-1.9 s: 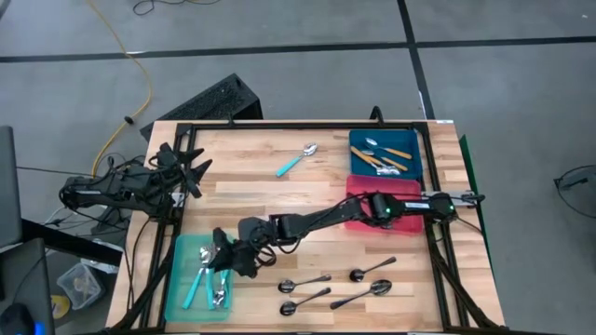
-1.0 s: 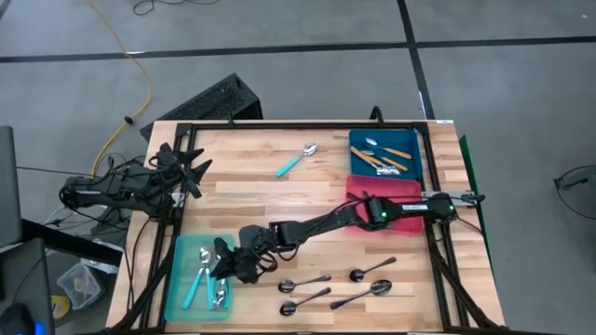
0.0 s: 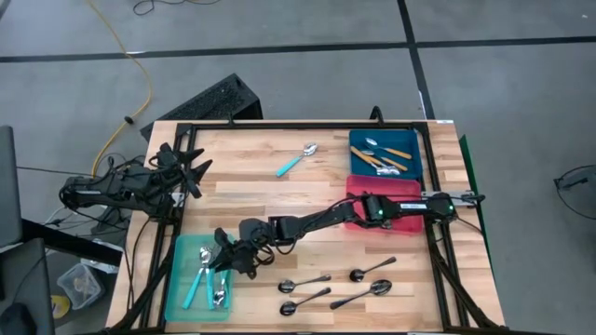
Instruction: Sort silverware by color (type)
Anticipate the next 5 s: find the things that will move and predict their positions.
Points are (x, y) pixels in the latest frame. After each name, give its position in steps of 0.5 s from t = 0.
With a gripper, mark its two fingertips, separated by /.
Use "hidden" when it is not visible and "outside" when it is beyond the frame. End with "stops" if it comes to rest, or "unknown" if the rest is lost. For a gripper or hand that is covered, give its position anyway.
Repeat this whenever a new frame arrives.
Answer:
robot's right gripper: (212, 272)/(209, 269) (214, 270)/(211, 267) (215, 271)/(212, 268) (215, 271)/(212, 268) (216, 270)/(212, 266) (216, 270)/(213, 266) (218, 270)/(214, 266) (218, 269)/(213, 264) (218, 270)/(210, 260) (212, 267)/(205, 257) (204, 255)/(199, 243)

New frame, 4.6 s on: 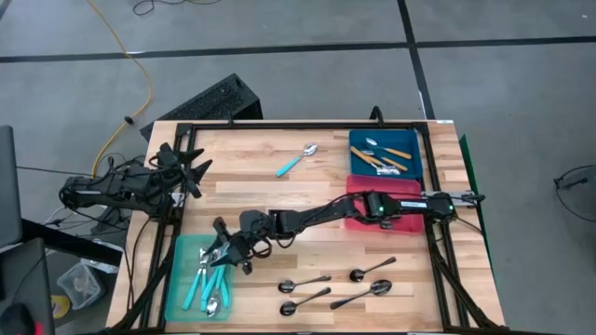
robot's right gripper: (210, 267)/(203, 256) (205, 250)/(199, 239) (232, 218)/(227, 206) (263, 188)/(261, 178) (295, 177)/(293, 169) (294, 168)/(291, 160) (292, 166)/(288, 159) (291, 164)/(287, 157) (292, 168)/(288, 161) (292, 164)/(287, 157) (290, 163)/(286, 156)

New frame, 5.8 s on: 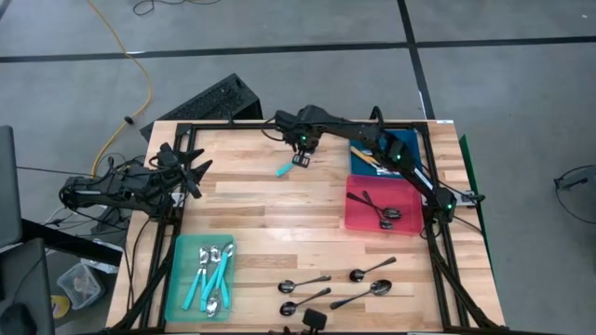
robot's right gripper: (309, 150)/(309, 150) (284, 156)/(284, 156) (286, 142)/(286, 142) (316, 165)/(316, 165) (347, 159)/(347, 159) (346, 167)/(346, 167) (303, 142)/(304, 142) (313, 135)/(313, 135) (319, 143)/(319, 143) stops

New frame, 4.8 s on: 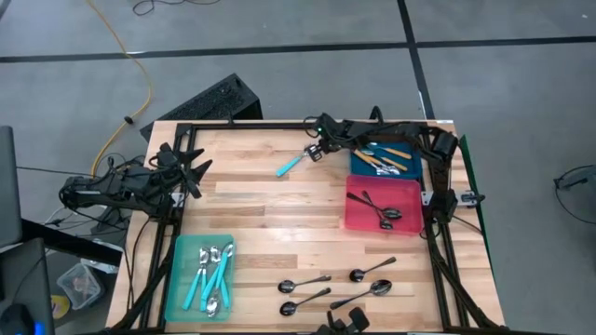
teal-handled spoon: (296, 160) (296, 160) (296, 160) (296, 160) (296, 160) (296, 160) (303, 165) (295, 174) (275, 172) (255, 169) (251, 168)
robot's left gripper: (204, 151)/(212, 160) (208, 147)/(215, 156) (243, 148)/(250, 158) (272, 152)/(279, 163) (286, 160)/(293, 171) (289, 169)/(294, 176) (292, 174)/(293, 176) (286, 178)/(287, 180) (261, 175)/(263, 176) (249, 171)/(251, 173) (246, 172)/(248, 174)
robot's right gripper: (322, 145)/(322, 145) (309, 140)/(309, 140) (322, 120)/(322, 119) (334, 129)/(334, 128) (330, 140)/(331, 139) (330, 141)/(330, 140) (330, 146)/(331, 145) (342, 149)/(342, 148) (323, 165)/(325, 161) (268, 174)/(274, 163) (256, 163)/(261, 152)

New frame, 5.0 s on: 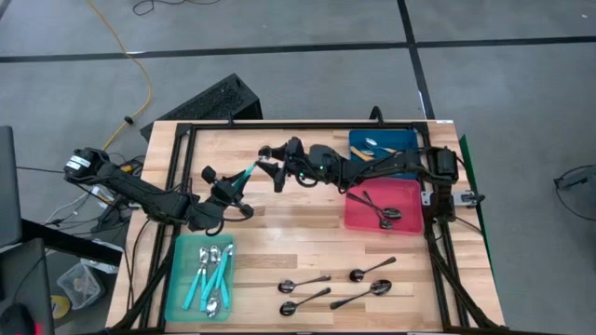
teal-handled spoon: (251, 168) (253, 168) (261, 161) (256, 196) (228, 241) (208, 266) (211, 271) (212, 274) (211, 285) (208, 294) (208, 294)
robot's left gripper: (247, 172)/(248, 174) (248, 174)/(250, 175) (248, 171)/(256, 181) (221, 144)/(231, 156) (192, 135)/(197, 150) (193, 136)/(198, 151) (193, 137)/(199, 152) (194, 138)/(200, 152) (194, 137)/(200, 151) (196, 140)/(202, 154) (200, 146)/(206, 160)
robot's right gripper: (255, 162)/(261, 151) (259, 152)/(260, 151) (267, 143)/(267, 142) (259, 177)/(260, 176) (232, 221)/(232, 220) (208, 245)/(208, 244) (209, 249)/(209, 248) (212, 248)/(211, 244) (213, 258)/(210, 246) (218, 226)/(215, 212) (276, 194)/(276, 181)

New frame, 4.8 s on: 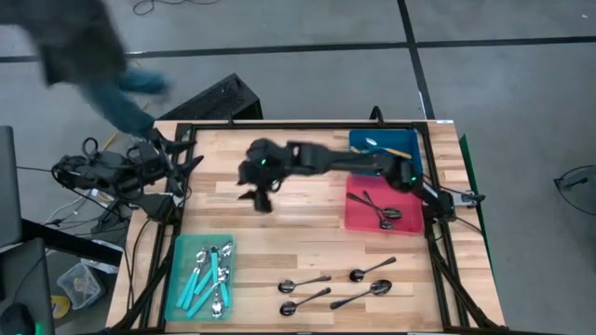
small black spoon: (372, 270) (372, 270) hidden hidden hidden hidden hidden hidden hidden hidden (401, 250)
robot's left gripper: (198, 143)/(204, 157) (201, 149)/(206, 162) (202, 153)/(207, 166) (207, 157)/(212, 169) stops
robot's right gripper: (238, 200)/(236, 187) (315, 227)/(314, 214) (350, 287)/(350, 274) (370, 298)/(369, 285) (360, 285)/(360, 273) (349, 282)/(351, 272) (358, 272)/(361, 263) (372, 265)/(377, 257) (389, 258)/(396, 251) (394, 260)/(398, 252) (404, 265)/(407, 258)

